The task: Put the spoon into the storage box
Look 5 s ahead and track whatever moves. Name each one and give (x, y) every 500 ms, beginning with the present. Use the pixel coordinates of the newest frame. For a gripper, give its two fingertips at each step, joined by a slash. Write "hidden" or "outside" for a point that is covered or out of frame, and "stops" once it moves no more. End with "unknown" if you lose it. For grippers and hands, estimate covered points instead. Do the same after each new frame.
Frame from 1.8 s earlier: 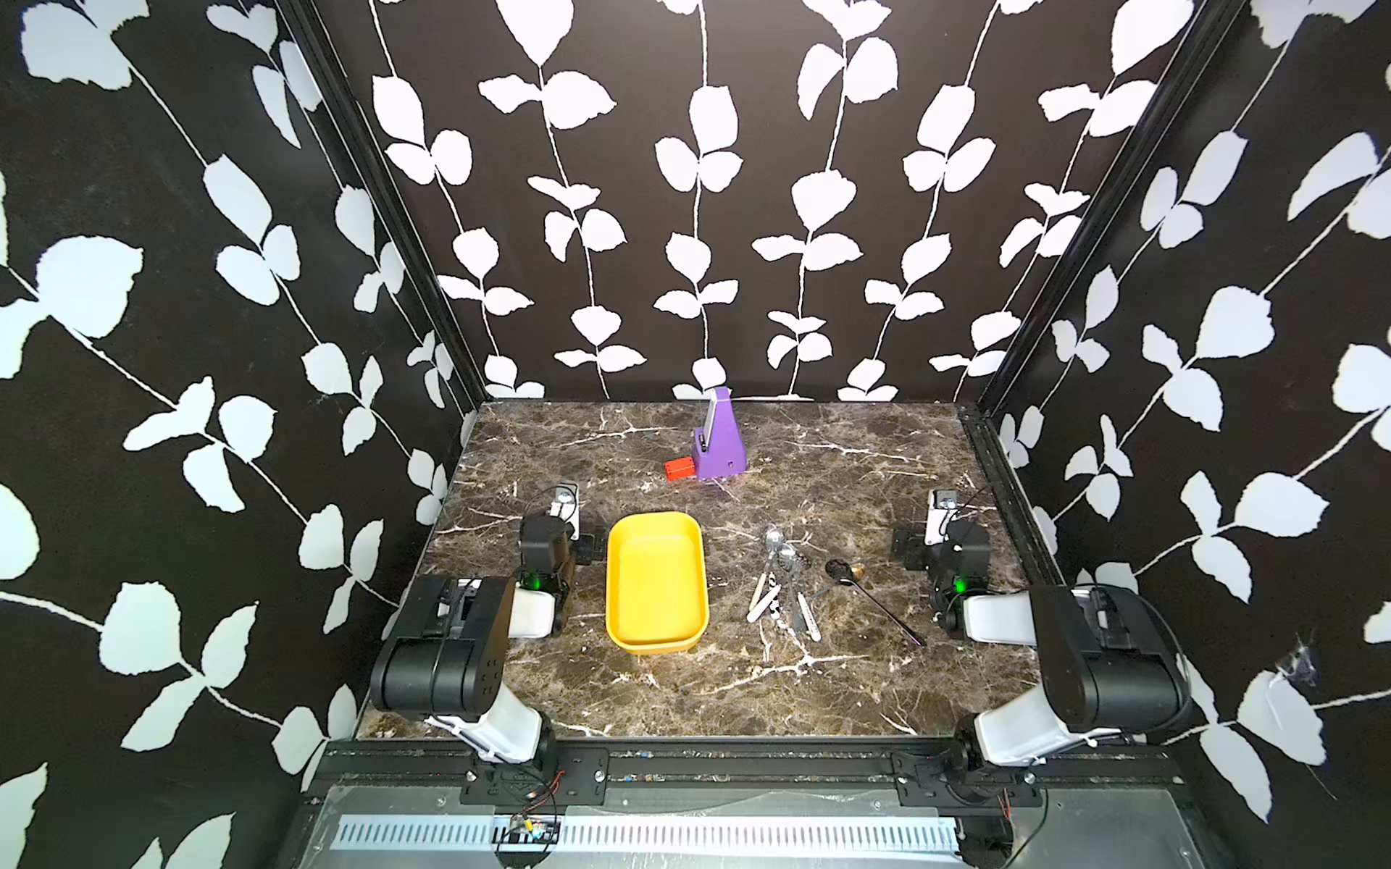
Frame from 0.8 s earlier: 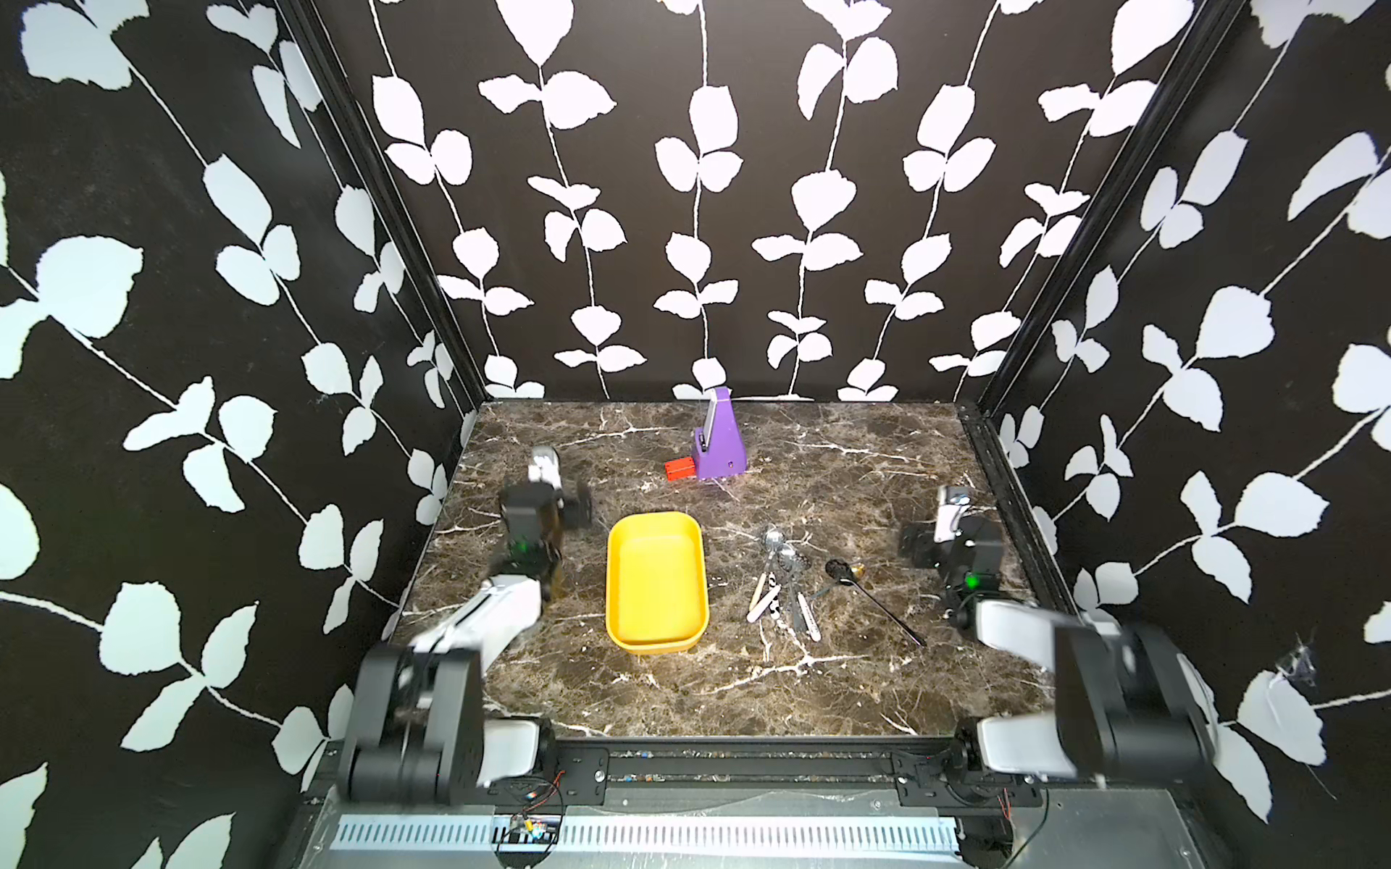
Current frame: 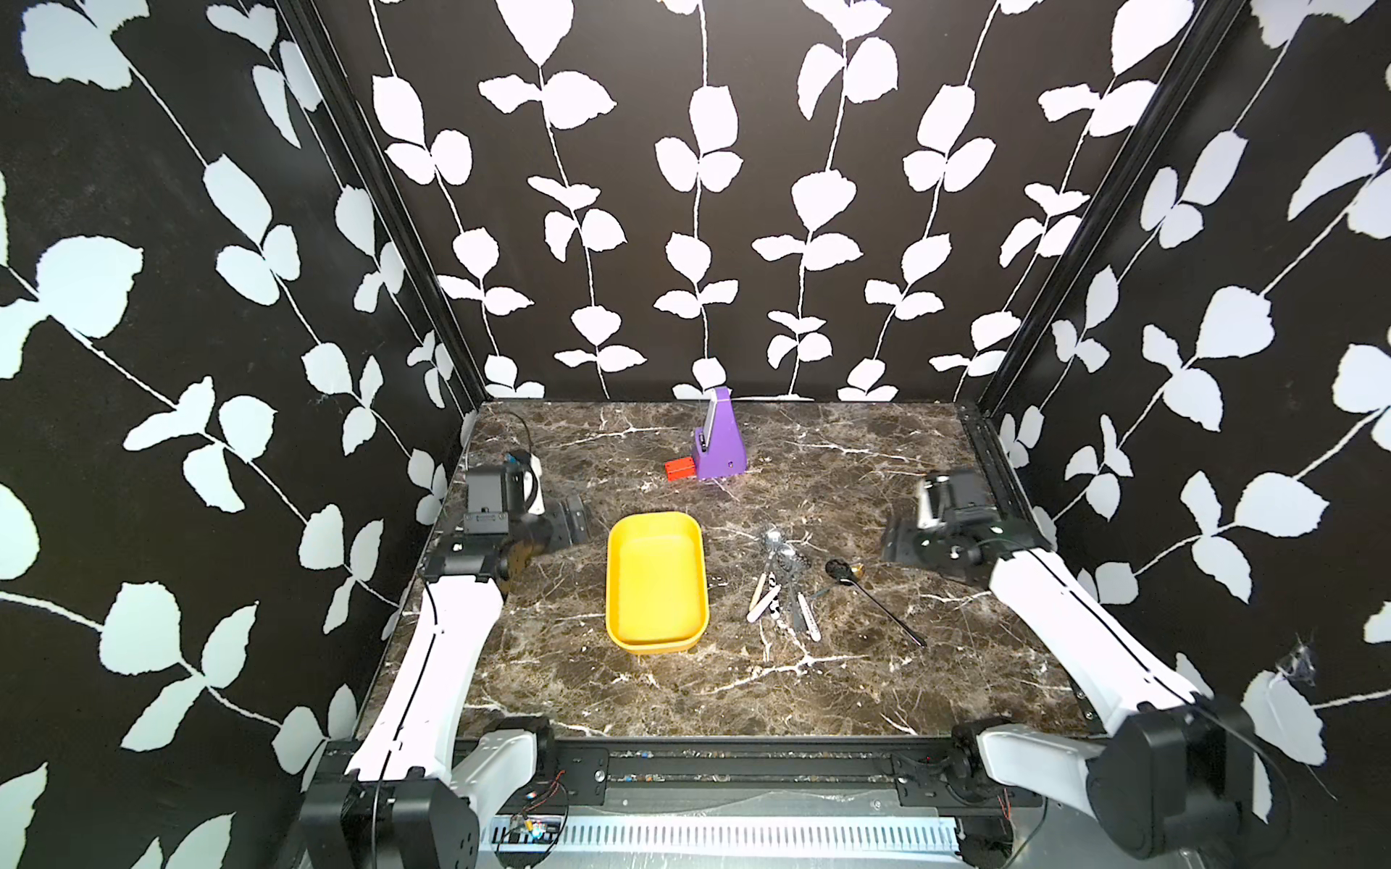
black spoon: (874, 600) (874, 600) (874, 600) (874, 605) (855, 581) (783, 492) (732, 461) (720, 469) (718, 476) (685, 508) (662, 560)
robot's left gripper: (538, 526)/(589, 513) (553, 544)/(599, 535) (554, 541)/(597, 534) (555, 541)/(598, 534) (577, 536)/(604, 531) (637, 520)/(661, 522) (701, 500)/(718, 505) (721, 485)/(730, 488) (726, 483)/(726, 483) (695, 520)/(696, 520) (657, 578)/(658, 578)
robot's right gripper: (883, 543)/(926, 552) (858, 584)/(891, 571) (853, 599)/(877, 588) (860, 599)/(865, 596) (848, 584)/(849, 583) (773, 465)/(773, 466) (723, 443)/(724, 443) (717, 455)/(717, 455) (716, 461)/(716, 461) (733, 473)/(739, 474) (780, 481)/(792, 483)

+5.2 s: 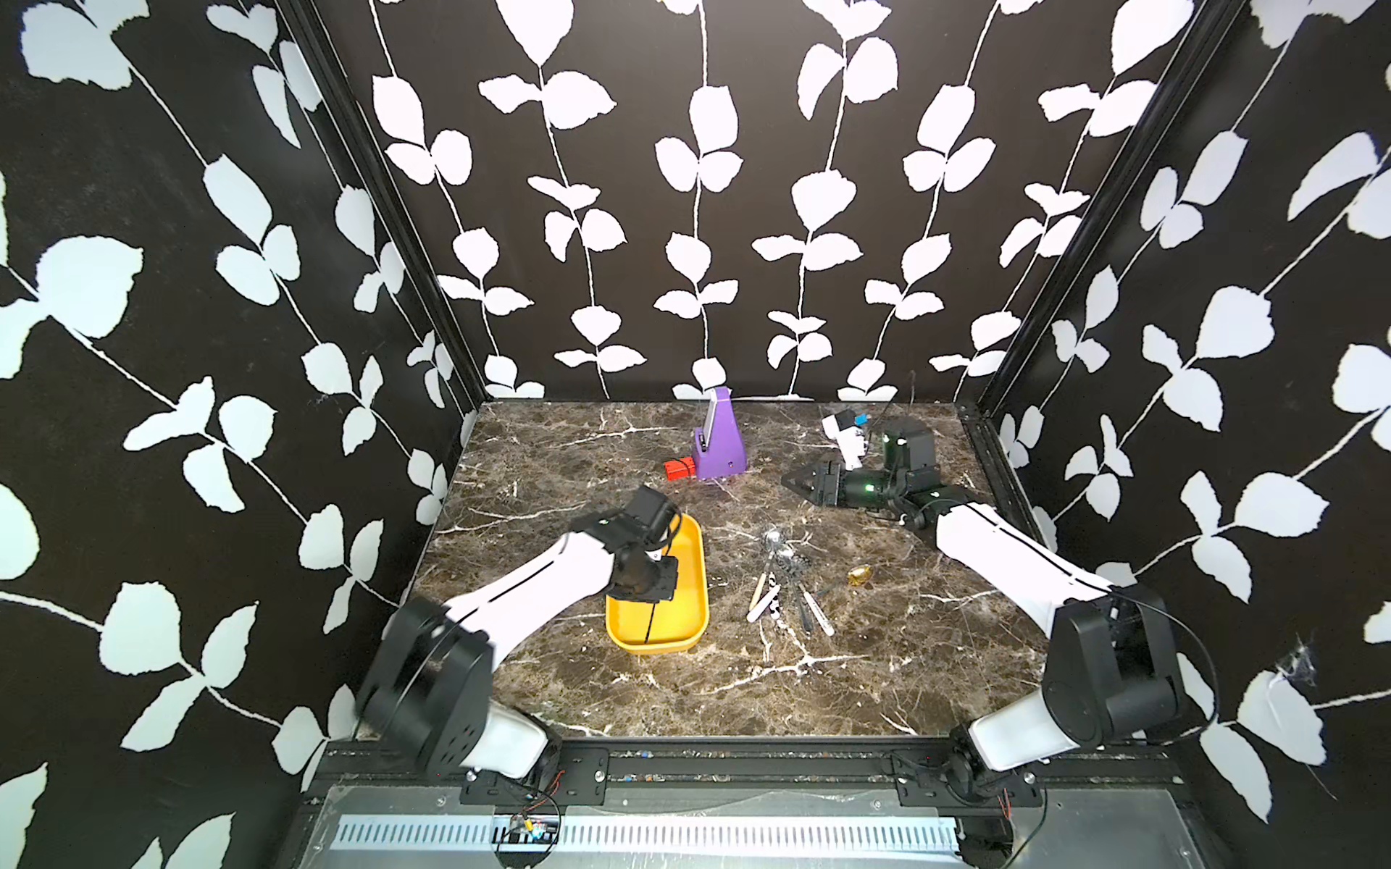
white-handled steel spoon: (806, 591) (806, 591) (806, 591) (806, 591) (806, 591) (806, 591) (806, 591) (806, 591) (808, 589) (768, 554) (695, 556)
white-handled steel spoon: (776, 589) (776, 589) (776, 589) (776, 589) (776, 589) (776, 589) (776, 589) (776, 589) (776, 589) (750, 579) (726, 581)
robot's left gripper: (657, 590)/(658, 590) (661, 594)/(662, 594) (666, 590)/(671, 590) (668, 586)/(686, 589) (650, 539)/(678, 539) (614, 535)/(644, 532) (611, 546)/(641, 543) (611, 550)/(641, 548) (606, 551)/(636, 548) (573, 545)/(605, 540) (552, 546)/(584, 539)
robot's right gripper: (783, 481)/(795, 483) (786, 488)/(798, 491) (790, 487)/(803, 489) (791, 486)/(805, 488) (810, 503)/(829, 506) (805, 567)/(828, 564) (799, 593)/(815, 589) (803, 599)/(812, 595) (807, 594)/(811, 593) (764, 549)/(768, 549) (669, 562)/(673, 562)

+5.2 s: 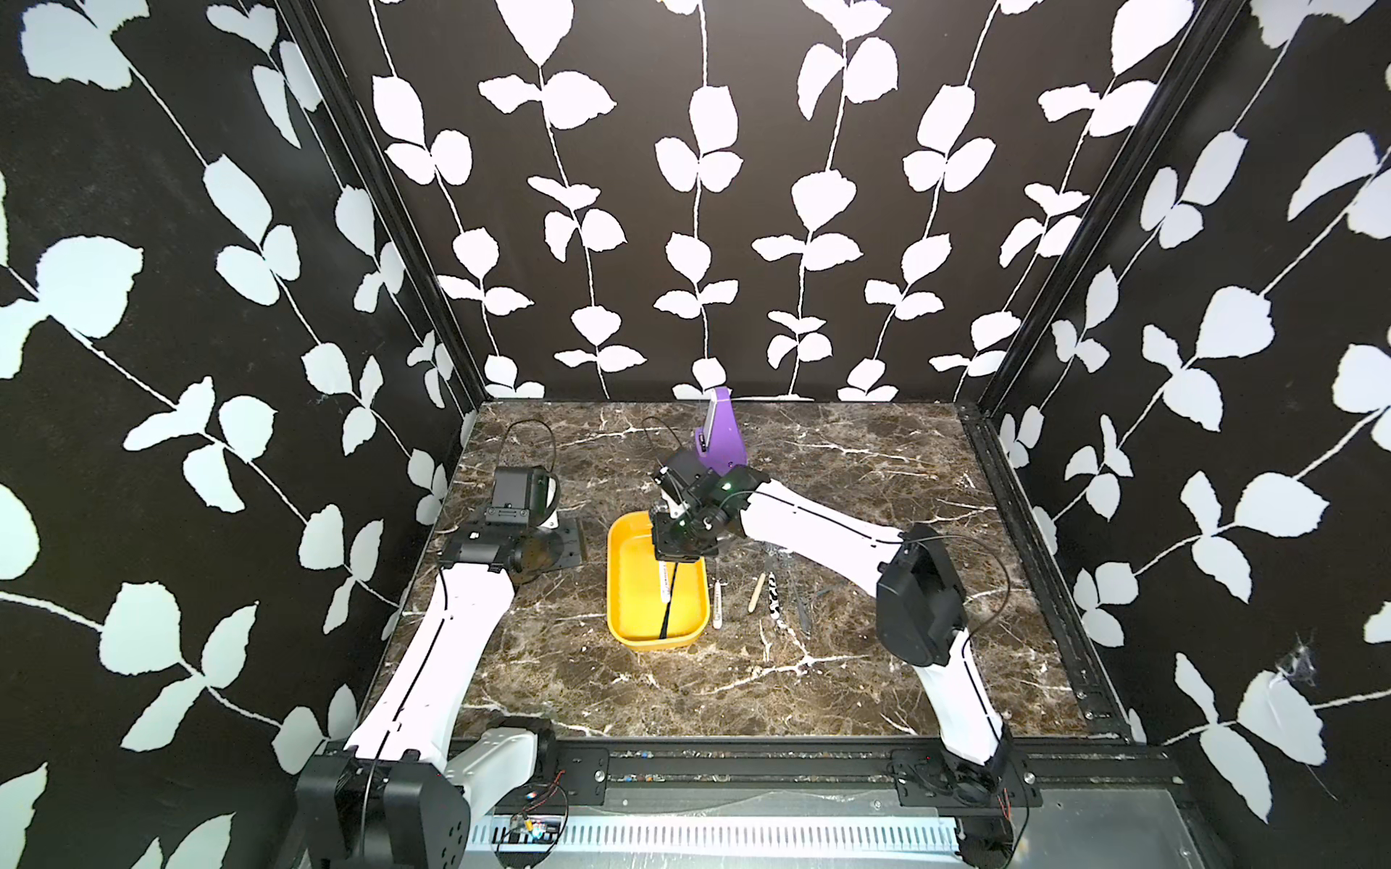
robot's left gripper: (550, 549)/(582, 543) (549, 557)/(581, 550) (549, 558)/(581, 551) (550, 558)/(582, 551) (551, 558)/(583, 551) (600, 521)/(633, 520) (727, 557)/(756, 567) (709, 573)/(738, 582) (706, 573)/(731, 580) (709, 584)/(731, 589) (713, 592)/(729, 596)
robot's right gripper: (657, 558)/(661, 559) (653, 581)/(656, 581) (649, 586)/(653, 586) (655, 584)/(659, 584) (654, 578)/(667, 577) (724, 505)/(739, 506) (844, 517)/(859, 522) (838, 520)/(852, 525) (834, 522)/(848, 528) stops

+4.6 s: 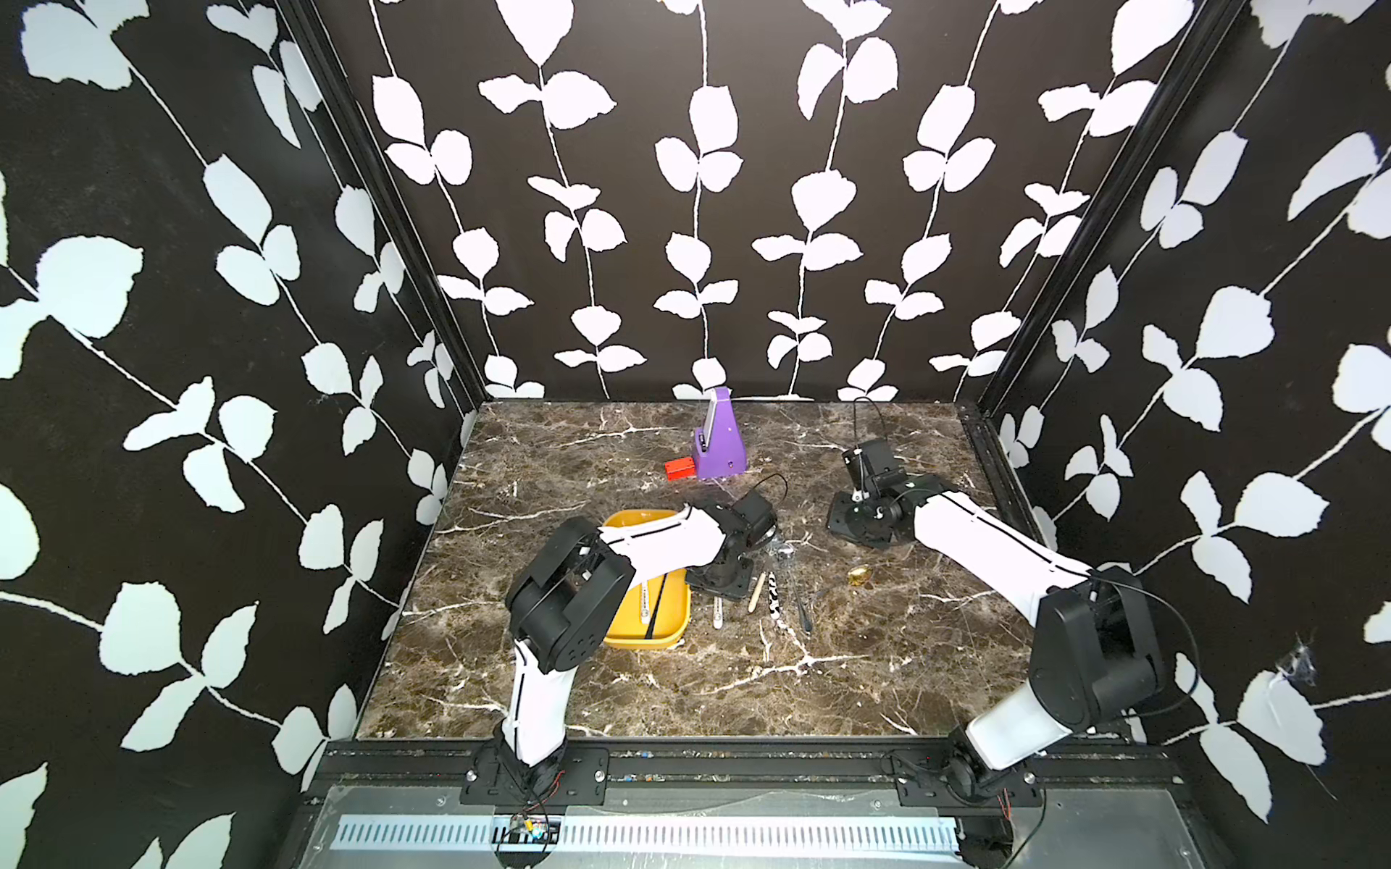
white-handled steel spoon: (717, 582) (722, 576) (727, 569) (724, 544) (626, 558) (623, 571) stops
robot's left gripper: (709, 588)/(731, 593) (717, 592)/(729, 595) (722, 591)/(727, 593) (722, 542)/(727, 543) (624, 563)/(630, 563) (618, 584)/(623, 584) (618, 590)/(624, 590) (612, 577)/(632, 577) (594, 531)/(625, 532) (584, 535)/(617, 536) (580, 535)/(613, 535)
robot's right gripper: (831, 526)/(845, 532) (829, 527)/(844, 533) (829, 527)/(844, 533) (837, 525)/(852, 531) (836, 525)/(851, 531) (836, 525)/(850, 531) (834, 526)/(849, 532) (833, 529)/(848, 535) (786, 557)/(805, 558) (766, 578)/(783, 577) (772, 586)/(779, 585)

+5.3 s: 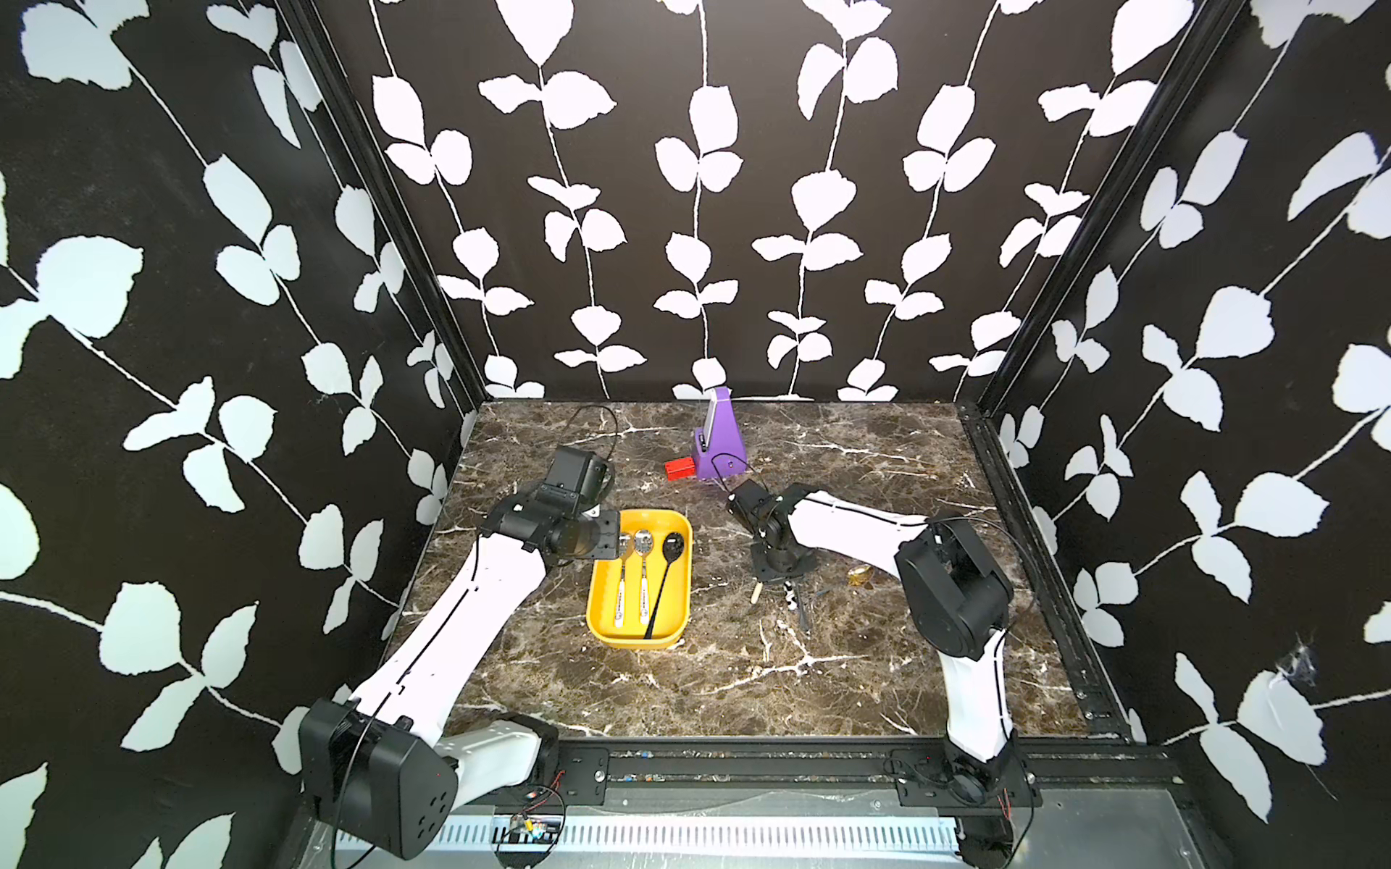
spoon with black-and-white patterned handle: (785, 574) (787, 556) (789, 552) (767, 547) (685, 550) (656, 569) stops
robot's left gripper: (579, 536)/(612, 536) (578, 538)/(611, 539) (576, 539)/(609, 539) (569, 539)/(602, 538) (553, 548)/(586, 544) (553, 552)/(585, 548) (551, 560)/(584, 556) (550, 563)/(583, 559) (550, 563)/(583, 559) (564, 551)/(596, 547) (675, 540)/(704, 546)
robot's right gripper: (782, 575)/(787, 575) (784, 559)/(789, 558) (785, 556)/(790, 555) (763, 551)/(768, 551) (681, 550)/(686, 550) (648, 576)/(653, 577) (651, 585)/(656, 585) (653, 588)/(658, 588) (650, 588)/(661, 589) (672, 536)/(688, 535) (828, 527)/(845, 532)

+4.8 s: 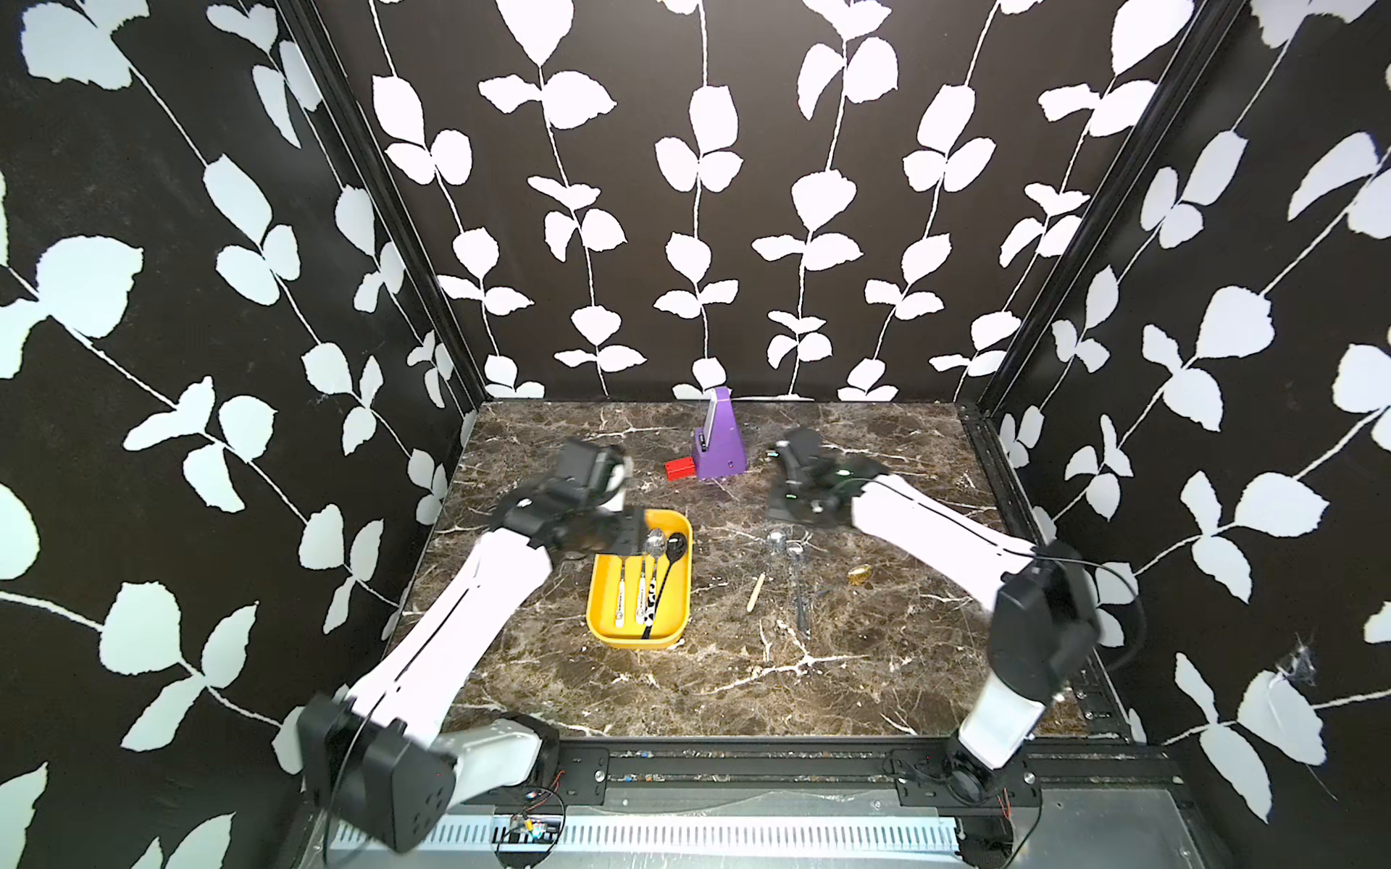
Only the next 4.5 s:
wooden-handled spoon: (763, 574) (763, 574) (763, 574) (763, 574) (764, 573) (755, 567) (692, 555) (643, 559) (629, 577) (626, 583)
robot's left gripper: (617, 533)/(648, 534) (738, 564)/(764, 575) (741, 580)/(764, 592) (743, 587)/(762, 598) (753, 588)/(762, 593) (756, 584)/(760, 586) (723, 555)/(727, 558) (631, 570)/(636, 571) (621, 593)/(626, 593) (625, 599)/(629, 599)
robot's right gripper: (773, 505)/(790, 508) (871, 546)/(887, 554) (875, 544)/(891, 552) (875, 544)/(891, 552) (874, 544)/(890, 552) (874, 541)/(890, 549) (872, 542)/(888, 550) (865, 542)/(881, 550) stops

